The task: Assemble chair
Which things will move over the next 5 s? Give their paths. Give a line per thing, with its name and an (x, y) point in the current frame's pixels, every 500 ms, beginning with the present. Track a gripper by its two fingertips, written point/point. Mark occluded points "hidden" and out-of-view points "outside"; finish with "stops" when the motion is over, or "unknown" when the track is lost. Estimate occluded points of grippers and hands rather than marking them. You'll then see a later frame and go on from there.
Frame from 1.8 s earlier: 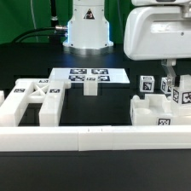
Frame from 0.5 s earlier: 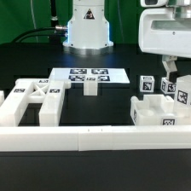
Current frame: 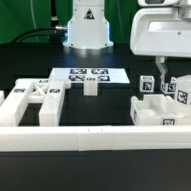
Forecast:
white chair leg: (186, 96) (186, 96) (186, 96) (181, 96) (176, 96) (172, 96) stops
white chair seat: (163, 112) (163, 112) (163, 112) (158, 111) (153, 110) (150, 110) (150, 111) stops
gripper: (172, 82)/outside (175, 85)/outside (173, 86)/outside (183, 86)/outside (172, 85)/(189, 87) (166, 85)/(184, 87) (133, 55)/(172, 57) (130, 56)/(169, 57) (73, 64)/(106, 65) (71, 68)/(103, 68) (77, 76)/(108, 75)

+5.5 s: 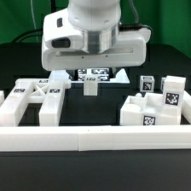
white chair leg: (91, 84) (91, 84) (91, 84) (91, 84) (92, 84) (94, 81) (104, 75) (120, 72) (127, 76) (134, 79) (134, 84)
gripper: (77, 78)/(107, 76) (75, 78)/(105, 78) (75, 82)/(104, 82) (75, 85)/(103, 85) (84, 85)/(97, 84) (86, 80)/(101, 80) (90, 79)/(106, 79) (112, 67)/(129, 67) (118, 66)/(136, 66) (128, 70)/(146, 70) (126, 73)/(143, 74)

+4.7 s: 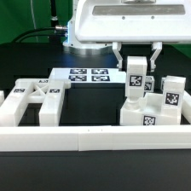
white chair leg: (173, 96) (170, 96) (173, 96) (173, 97) (173, 97) (173, 97) (173, 97) (173, 97) (175, 97) (180, 97) (184, 96)
white chair leg: (135, 81) (133, 86) (134, 88) (135, 89) (135, 89) (135, 89) (135, 89) (133, 89) (133, 90) (138, 91) (142, 92)
white chair seat: (151, 111) (149, 110) (150, 111) (151, 111) (151, 111) (151, 111) (151, 111) (151, 111) (152, 112) (156, 111) (160, 111)
gripper: (127, 70)/(145, 70) (125, 77)/(142, 78) (126, 80)/(144, 80) (113, 78)/(151, 79) (112, 72)/(153, 73) (111, 75)/(151, 76) (109, 75)/(149, 76) (123, 77)/(140, 77) (124, 76)/(142, 78) (131, 78)/(146, 81) (138, 78)/(148, 82)

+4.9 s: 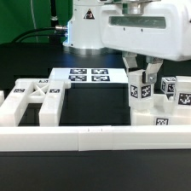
white chair leg: (141, 92) (143, 92) (146, 93) (148, 93) stops
gripper: (135, 78)/(147, 81) (150, 80)/(153, 83) (142, 77)/(159, 84) (133, 79)/(166, 84) (127, 80)/(169, 82) (136, 81)/(160, 81) (140, 80)/(158, 81) (139, 80)/(153, 82) (142, 80)/(151, 83) (134, 80)/(166, 86) (129, 82)/(169, 85)

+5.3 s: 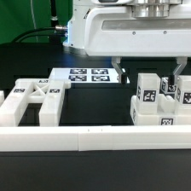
gripper: (127, 83)/(168, 84) (137, 84)/(155, 84) (139, 83)/(156, 85) (141, 83)/(151, 86) (141, 82)/(152, 89) (133, 82)/(164, 88) (131, 84)/(171, 86) (132, 85)/(165, 86) (139, 86)/(157, 86) (140, 85)/(154, 88) (145, 85)/(153, 89)

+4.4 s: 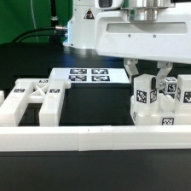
gripper: (139, 85)/(154, 87) (145, 85)/(154, 89) (138, 83)/(163, 91) (132, 83)/(171, 88) (128, 85)/(168, 87) (134, 86)/(159, 86) (139, 86)/(157, 87) (142, 85)/(156, 88) (144, 85)/(155, 89) (129, 83)/(165, 90) (127, 84)/(168, 88)

